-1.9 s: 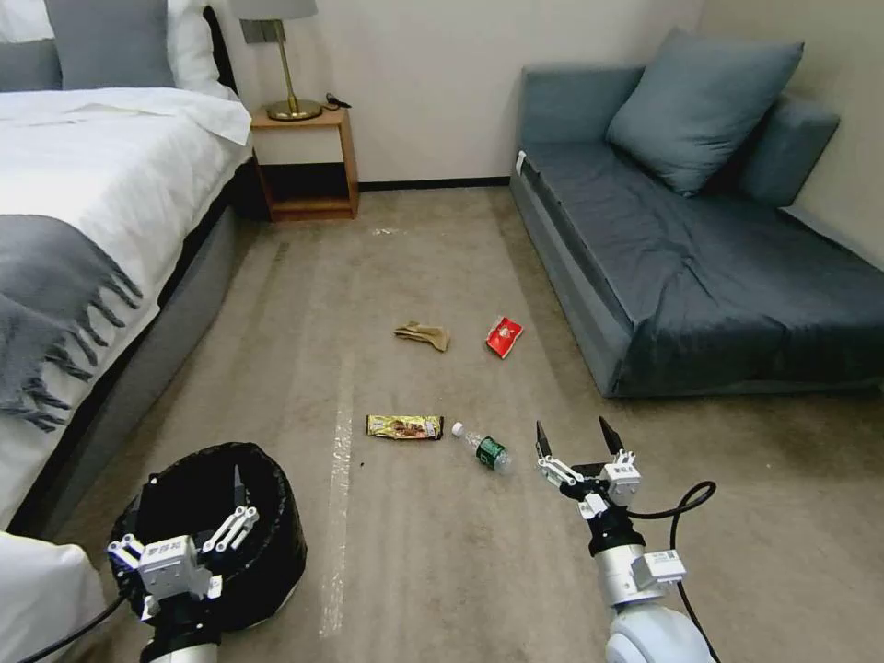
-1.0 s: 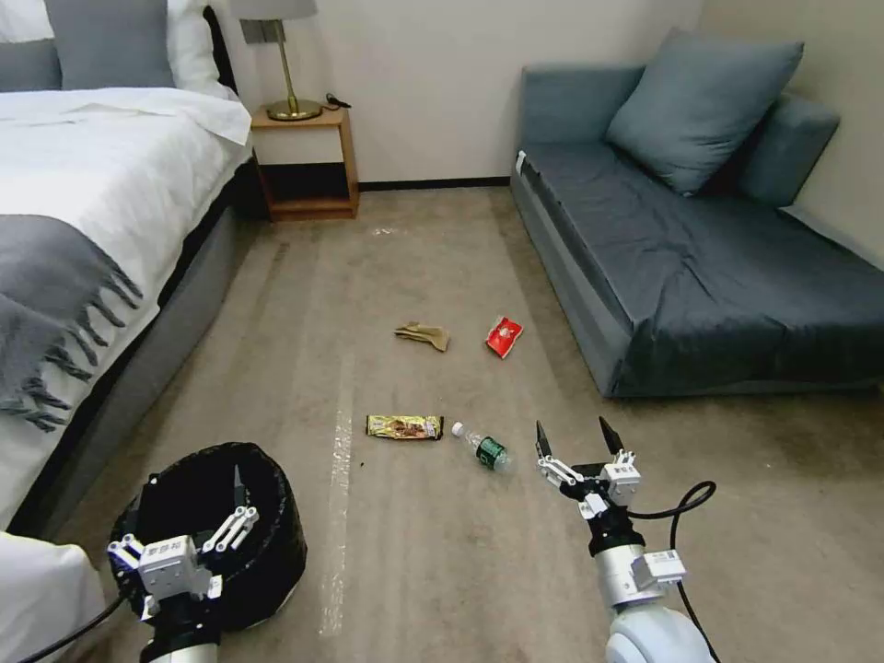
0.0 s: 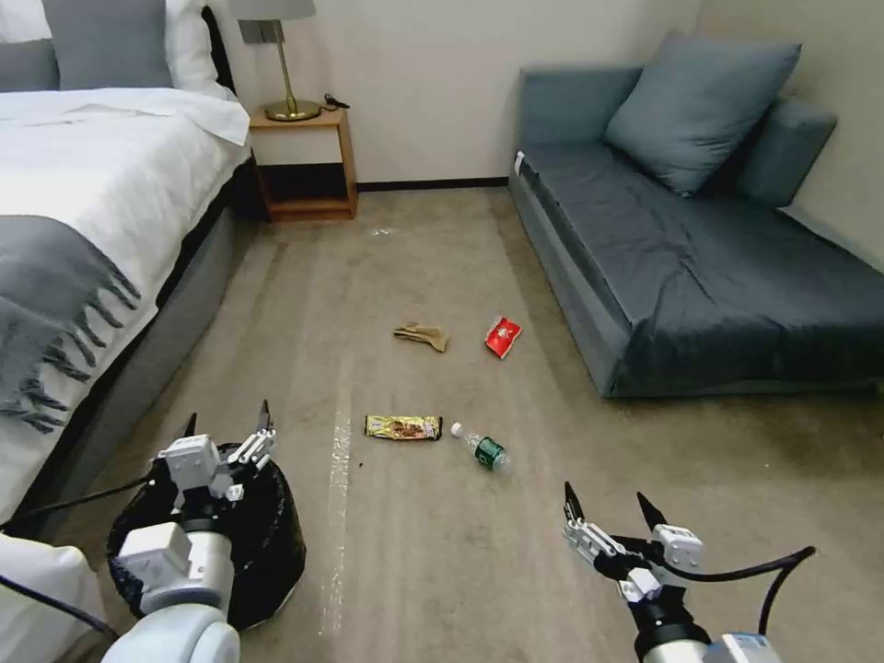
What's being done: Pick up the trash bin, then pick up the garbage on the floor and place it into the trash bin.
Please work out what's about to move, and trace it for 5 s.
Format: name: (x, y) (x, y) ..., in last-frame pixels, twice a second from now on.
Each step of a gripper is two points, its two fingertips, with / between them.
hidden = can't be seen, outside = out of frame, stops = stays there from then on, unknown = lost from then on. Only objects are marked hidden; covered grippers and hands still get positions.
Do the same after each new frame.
robot's left gripper: (198, 419)/(267, 405) (190, 423)/(260, 409) (167, 431)/(242, 417) (161, 456)/(235, 439) (132, 481)/(205, 465) (49, 512)/(133, 493) (87, 540)/(166, 523) (91, 549)/(169, 530) (127, 550)/(198, 527) (125, 562)/(195, 540) (148, 560)/(197, 543)
robot's right gripper: (641, 498)/(570, 486) (636, 497)/(566, 487) (635, 494)/(566, 485) (625, 498)/(557, 492) (625, 496)/(558, 490) (619, 496)/(554, 490) (629, 494)/(562, 488) stops

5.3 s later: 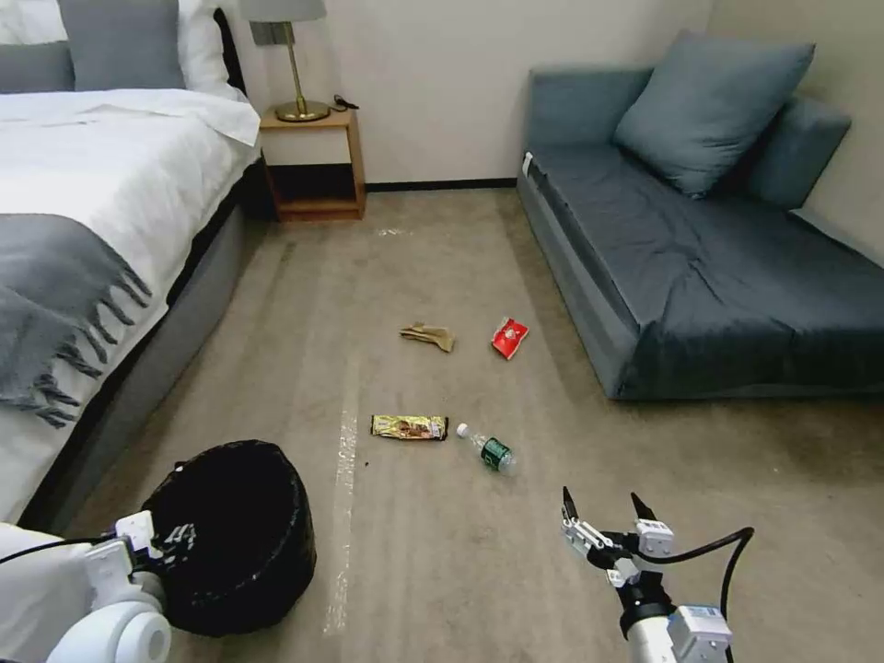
black-lined trash bin: (225, 537) (226, 527) (228, 515) (229, 505) (229, 502) (227, 503) stops
yellow snack wrapper: (409, 427) (406, 427) (405, 427) (405, 427) (404, 429) (404, 433) (403, 438) (403, 451) (402, 463) (400, 478) (399, 494)
plastic bottle with green label: (489, 449) (486, 448) (483, 448) (483, 448) (484, 450) (485, 456) (486, 461) (487, 475) (488, 489) (490, 505) (491, 522)
robot's left gripper: (154, 547)/(195, 531) (184, 506)/(196, 502) (167, 483)/(173, 482) (160, 474)/(165, 473) (159, 472)/(165, 470) (158, 473)/(164, 471) (157, 474)/(163, 473) (153, 477)/(159, 475) stops
robot's right gripper: (634, 497)/(566, 490) (628, 494)/(563, 486) (621, 495)/(558, 486) (608, 487)/(547, 482) (607, 486)/(547, 482) (605, 487)/(545, 484) (603, 489)/(543, 487) (601, 490)/(541, 489) stops

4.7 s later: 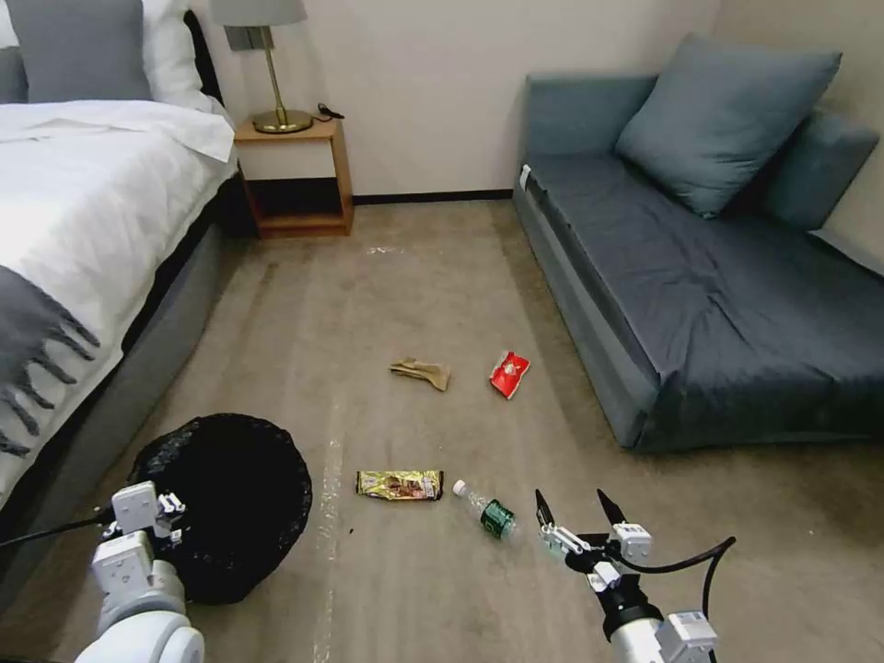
yellow snack wrapper: (399, 485) (398, 499) (398, 512) (397, 522) (396, 528) (396, 528) (396, 528) (398, 527) (404, 522) (410, 517) (421, 510)
plastic bottle with green label: (490, 512) (492, 529) (493, 543) (494, 553) (495, 559) stops
robot's left gripper: (153, 481)/(159, 479) (152, 481)/(158, 479) (152, 480)/(158, 478) (149, 481)/(155, 480) (148, 489)/(154, 488) (143, 497)/(149, 495) (142, 498)/(148, 496) (141, 486)/(147, 484) (148, 486)/(153, 484) stops
robot's right gripper: (600, 493)/(539, 493) (600, 495)/(540, 495) (596, 497)/(536, 499) (596, 490)/(538, 498) (545, 472)/(505, 507) (477, 467)/(447, 508) (433, 471)/(408, 514) (426, 494)/(404, 536) (429, 503)/(413, 539) (442, 506)/(432, 533) (441, 520)/(440, 523)

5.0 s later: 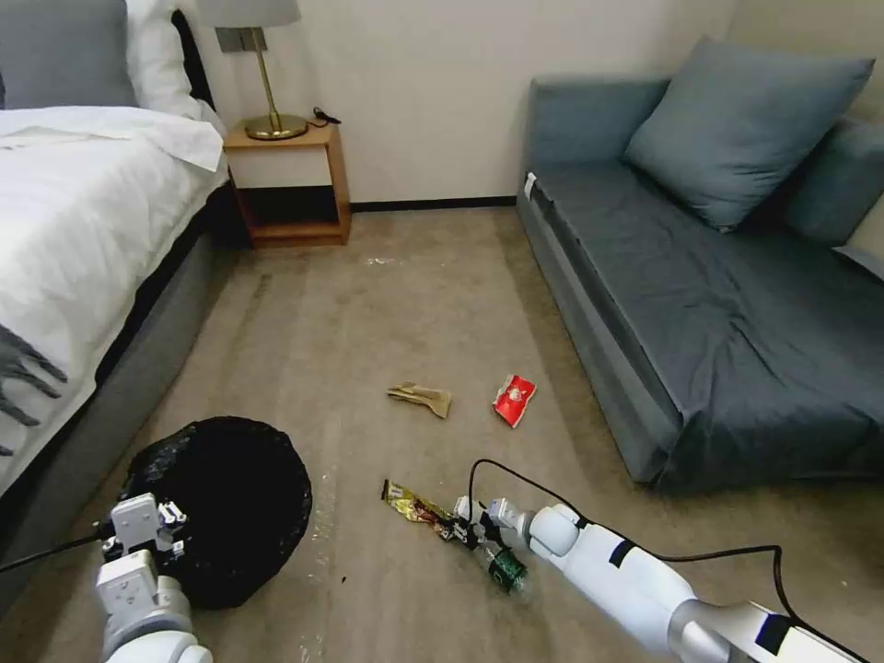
black-lined trash bin: (218, 512) (221, 511) (233, 501) (245, 491) (257, 481) (267, 484) (269, 481) (265, 474) stops
yellow snack wrapper: (421, 510) (417, 501) (380, 494) (343, 488) (307, 481) (301, 464) (297, 465) (294, 478) (292, 487) stops
robot's left gripper: (151, 488)/(156, 486) (154, 487)/(160, 485) (156, 484)/(162, 483) (173, 470)/(179, 469) (190, 459)/(196, 457) (206, 465)/(211, 463) (208, 457)/(213, 455) (206, 452)/(211, 451) (194, 449)/(199, 447) (192, 452)/(197, 451) (193, 456)/(198, 455)
robot's right gripper: (441, 520)/(440, 523) (436, 508)/(436, 508) (421, 475)/(421, 475) (338, 481)/(337, 481) (325, 496)/(325, 496) (327, 471)/(327, 471) (322, 473)/(319, 477) (338, 450)/(316, 477) (451, 476)/(419, 521) (503, 508)/(471, 548) (515, 524)/(484, 562)

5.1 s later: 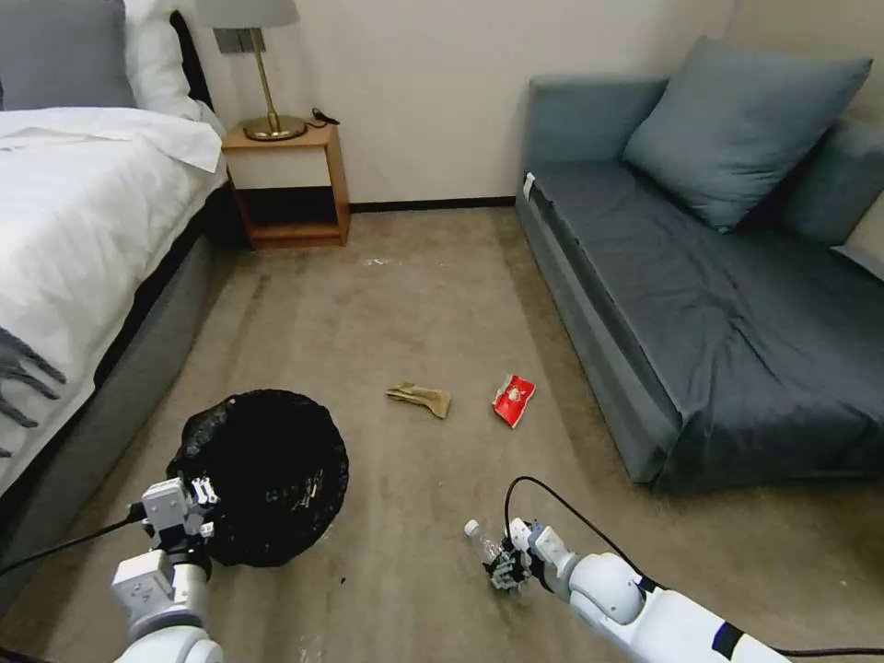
black-lined trash bin: (260, 477) (261, 479) (262, 482) (266, 477) (274, 467) (283, 456) (282, 452) (275, 452) (265, 453) (258, 459) (257, 460)
yellow snack wrapper: (291, 493) (293, 496) (294, 499) (298, 493) (304, 484) hidden hidden (301, 475) (294, 474) (288, 478) (287, 479)
plastic bottle with green label: (499, 561) (499, 555) (495, 539) (429, 443) (351, 411) (301, 419) (288, 450) (281, 479) (268, 480) (262, 484) (261, 485)
robot's left gripper: (194, 458)/(199, 457) (195, 460)/(200, 459) (197, 462)/(202, 460) (200, 458)/(205, 457) (208, 447)/(213, 445) (217, 440)/(221, 439) (218, 434)/(222, 432) (207, 434)/(212, 432) (196, 432)/(201, 431) (188, 440)/(193, 438) (190, 441)/(194, 439)
robot's right gripper: (516, 526)/(485, 564) (513, 534)/(490, 563) (496, 526)/(487, 537) (447, 429)/(436, 437) (342, 419)/(329, 428) (296, 422)/(282, 432) (310, 418)/(280, 440) (341, 406)/(291, 440) (442, 393)/(393, 411) (487, 416)/(440, 430) (491, 421)/(444, 435)

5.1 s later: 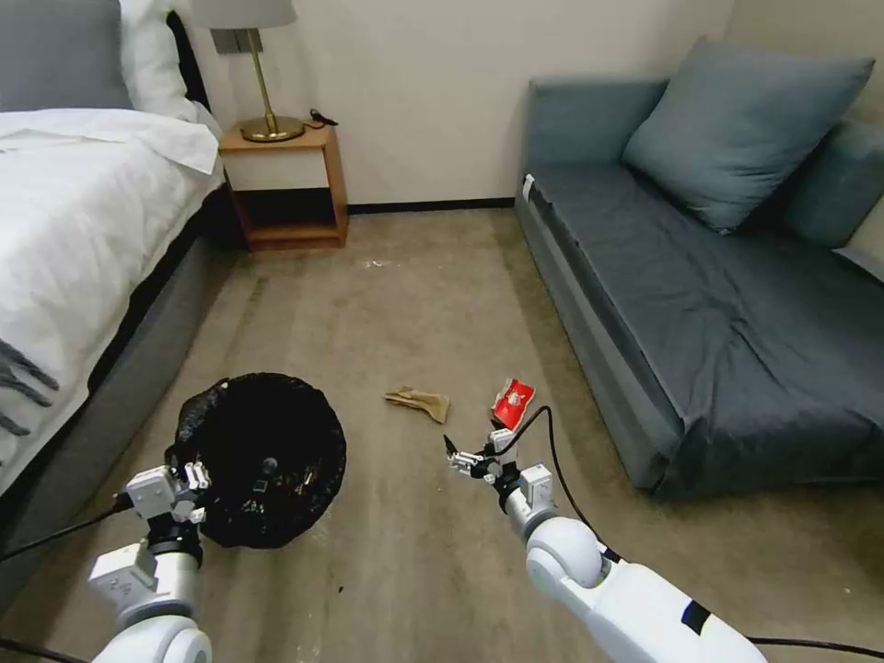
black-lined trash bin: (257, 460) (253, 463) (248, 473) (245, 484) (249, 484) (249, 485) (247, 484) stops
yellow snack wrapper: (287, 479) (283, 483) (277, 492) (274, 502) stops
plastic bottle with green label: (261, 485) (257, 488) (251, 499) (247, 510) (251, 511) (252, 510) (250, 509) stops
robot's left gripper: (189, 442)/(194, 440) (183, 446)/(188, 445) (179, 456)/(183, 454) (177, 467)/(182, 465) (181, 470)/(186, 468) (179, 470)/(185, 468) (176, 470)/(181, 468) stops
robot's right gripper: (492, 422)/(445, 436) (489, 425)/(442, 440) (481, 422)/(434, 440) (471, 426)/(423, 446) (469, 435)/(422, 457) (467, 433)/(419, 456) (464, 435)/(417, 459) (467, 439)/(420, 464) (469, 443)/(430, 473) (434, 473)/(402, 510) (441, 500)/(414, 540)

